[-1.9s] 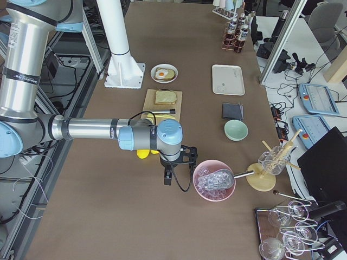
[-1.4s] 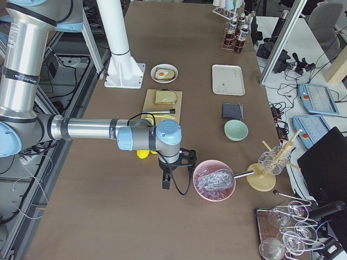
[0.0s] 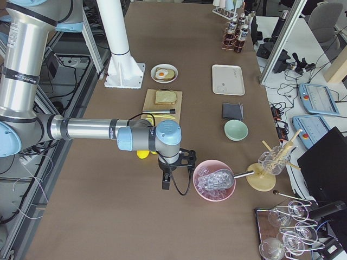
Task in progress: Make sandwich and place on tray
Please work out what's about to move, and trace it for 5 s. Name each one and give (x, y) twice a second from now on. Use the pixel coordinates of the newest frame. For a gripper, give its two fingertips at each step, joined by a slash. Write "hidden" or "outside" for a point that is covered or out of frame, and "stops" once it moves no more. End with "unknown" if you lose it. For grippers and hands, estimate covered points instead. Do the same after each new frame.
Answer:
robot's left gripper: outside/(183, 3) outside/(183, 3) outside/(183, 3) outside/(184, 3) outside/(185, 3) outside/(189, 3) outside/(197, 1) (206, 4)/(203, 7) (203, 19)/(201, 22) (195, 35)/(194, 39) (185, 47)/(183, 49)
robot's right gripper: (169, 168)/(167, 187) (169, 168)/(167, 187) (169, 168)/(167, 187) (170, 168)/(167, 186) (172, 161)/(170, 180) (180, 152)/(181, 170) (187, 145)/(189, 163) (190, 139)/(191, 158) (189, 126)/(187, 142) (183, 108)/(180, 123) (176, 94)/(172, 107)

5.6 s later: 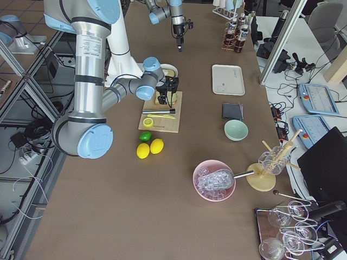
plain bread slice: (165, 97) (165, 97) (165, 97) (165, 97) (166, 97) (166, 97) (167, 96) (169, 89) (171, 76) (168, 75) (165, 74)
robot's right gripper: (169, 92)/(165, 104) (165, 93)/(162, 104) (162, 97)/(160, 107) (161, 99)/(160, 107) (160, 99)/(159, 106) (160, 99)/(158, 105) (160, 100)/(159, 101) (162, 91)/(162, 92) (164, 76)/(164, 77) (161, 70)/(161, 71) (159, 70)/(159, 70)

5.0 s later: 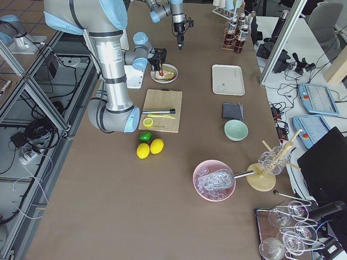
plain bread slice: (165, 74) (165, 73) (165, 72) (165, 71) hidden hidden (165, 71) (165, 71) (166, 71) (169, 70) (173, 70)
white round plate: (164, 74) (164, 74) (164, 74) (164, 74) (164, 74) (164, 74) (164, 74) (164, 74) (165, 74) (169, 73) (172, 73)
bread slice with fried egg: (165, 74) (165, 74) (165, 74) (165, 74) hidden hidden (165, 74) (165, 74) (166, 74) (169, 74) (173, 73)
robot's left gripper: (181, 49)/(180, 51) (181, 49)/(180, 51) (181, 49)/(180, 52) (181, 49)/(179, 52) (178, 51)/(176, 54) (172, 54)/(170, 57) (169, 57)/(167, 61) (168, 61)/(166, 64) (164, 65)/(163, 67) (164, 68)/(164, 68) (170, 66)/(170, 67)
robot's right gripper: (159, 70)/(159, 70) (157, 70)/(157, 70) (158, 71)/(158, 72) (165, 71)/(163, 80) (186, 86)/(184, 96) (204, 104)/(205, 116) (202, 130)/(205, 145) (191, 144)/(194, 162) (191, 146)/(193, 163) (190, 149)/(192, 166) (189, 150)/(191, 168)

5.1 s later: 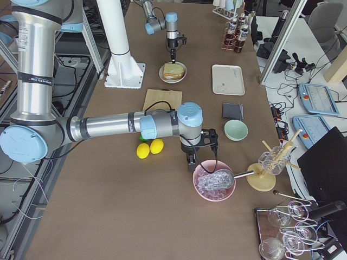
plain bread slice: (173, 70) (196, 70) (218, 71) (228, 72) (229, 74) (229, 77) stops
white round plate: (173, 73) (195, 73) (217, 73) (228, 74) (227, 76) (227, 78) stops
bread slice with fried egg: (173, 73) (196, 74) (218, 74) (228, 76) (228, 78) (228, 80) stops
robot's left gripper: (173, 66)/(173, 66) (192, 65)/(192, 65) (216, 65)/(216, 65) (226, 67)/(226, 67) (226, 65)/(227, 69) (225, 49)/(225, 53) (206, 27)/(205, 30) (200, 9)/(197, 13) outside outside outside/(190, 0)
robot's right gripper: (189, 151)/(191, 169) (187, 151)/(189, 169) (187, 152)/(188, 169) (186, 152)/(187, 170) (186, 153)/(187, 171) (184, 156)/(185, 174) (182, 158)/(183, 177) (181, 162)/(182, 180) stops

